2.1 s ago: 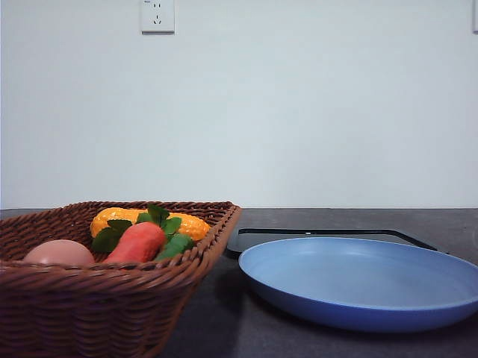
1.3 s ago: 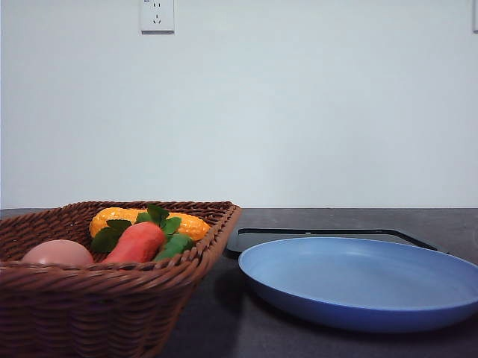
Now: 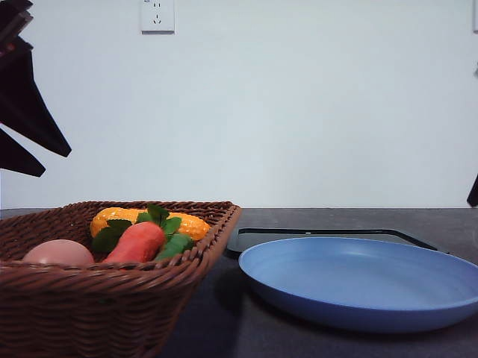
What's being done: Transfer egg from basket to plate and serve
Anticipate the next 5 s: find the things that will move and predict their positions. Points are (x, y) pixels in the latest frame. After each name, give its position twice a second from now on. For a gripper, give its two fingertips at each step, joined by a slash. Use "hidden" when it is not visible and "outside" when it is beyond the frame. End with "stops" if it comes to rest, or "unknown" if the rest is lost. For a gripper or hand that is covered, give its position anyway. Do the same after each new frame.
brown egg: (59, 266) (59, 266) (59, 266) (59, 266) (59, 266) (59, 266) (60, 264) (64, 259) (85, 238) (99, 221) (194, 130)
blue plate: (363, 283) (363, 283) (366, 276) (375, 227) (383, 185) (384, 184) (384, 186) (384, 187) (384, 187) (381, 187) (360, 189)
robot's left gripper: (51, 170)/(71, 154) (53, 170)/(73, 154) (52, 171)/(73, 154) (45, 177)/(78, 150) (51, 180)/(90, 161) (39, 275)/(83, 265) (46, 290)/(70, 287) (45, 289)/(68, 286) (74, 254)/(96, 251) (83, 239)/(104, 235) (206, 125)/(227, 114)
robot's right gripper: (463, 196)/outside (442, 257)/(457, 268) (449, 278)/(449, 278) (457, 204)/(457, 204) (464, 171)/(464, 171) (464, 172)/(464, 172) (466, 173)/(466, 173) (467, 175)/(467, 175) (467, 175)/(467, 175) (465, 176)/(465, 176) (439, 176)/(439, 176)

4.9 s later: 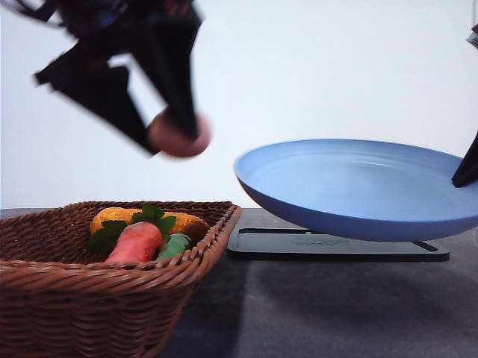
brown egg: (179, 133) (293, 104) (291, 157) (308, 189) (408, 188) (363, 181) (337, 214) (339, 226) (346, 228) stops
blue plate: (363, 189) (342, 189) (338, 205) (344, 218) (363, 209) (334, 186) (321, 219) (318, 230) stops
robot's left gripper: (177, 146)/(197, 137) (282, 120)/(307, 107) (274, 179)/(312, 166) (267, 186)/(314, 171) (213, 2)/outside outside outside outside outside (68, 42)/(68, 42) (28, 84)/(28, 84)
robot's right gripper: (445, 176)/(445, 176) (423, 176)/(423, 176) (422, 186)/(422, 186) (430, 199)/(430, 199) (446, 198)/(446, 198) (389, 178)/(389, 178) (363, 221)/(363, 221) (365, 224)/(385, 234) (378, 161)/(385, 165) (394, 55)/(394, 55) (456, 6)/(456, 6)

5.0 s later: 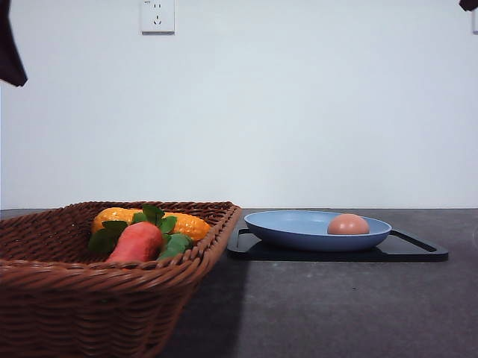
robot's left gripper: (28, 84)/(28, 84) (19, 80)/(19, 80) outside outside outside stops
robot's right gripper: (456, 6)/(456, 6) (476, 38)/(476, 38) (477, 35)/(477, 35) (477, 35)/(477, 35) (477, 35)/(477, 35) (477, 35)/(477, 35) (477, 35)/(477, 35) outside outside outside outside

